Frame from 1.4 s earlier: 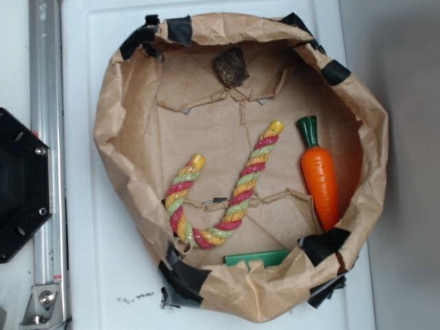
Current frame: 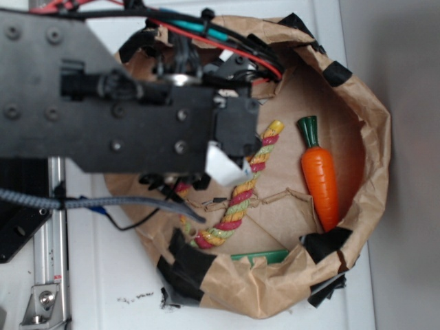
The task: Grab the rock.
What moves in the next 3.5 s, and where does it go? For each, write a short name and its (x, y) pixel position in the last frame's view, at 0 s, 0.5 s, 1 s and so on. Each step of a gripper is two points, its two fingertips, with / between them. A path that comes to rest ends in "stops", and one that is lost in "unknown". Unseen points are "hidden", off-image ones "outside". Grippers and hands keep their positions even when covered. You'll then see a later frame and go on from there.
black robot gripper: (168, 141)/(223, 113) (188, 114)/(242, 89) (199, 98)/(253, 74) (199, 98)/(253, 74) (203, 82)/(254, 63) (213, 70)/(246, 59) (204, 94)/(232, 86) (208, 125)/(238, 118)

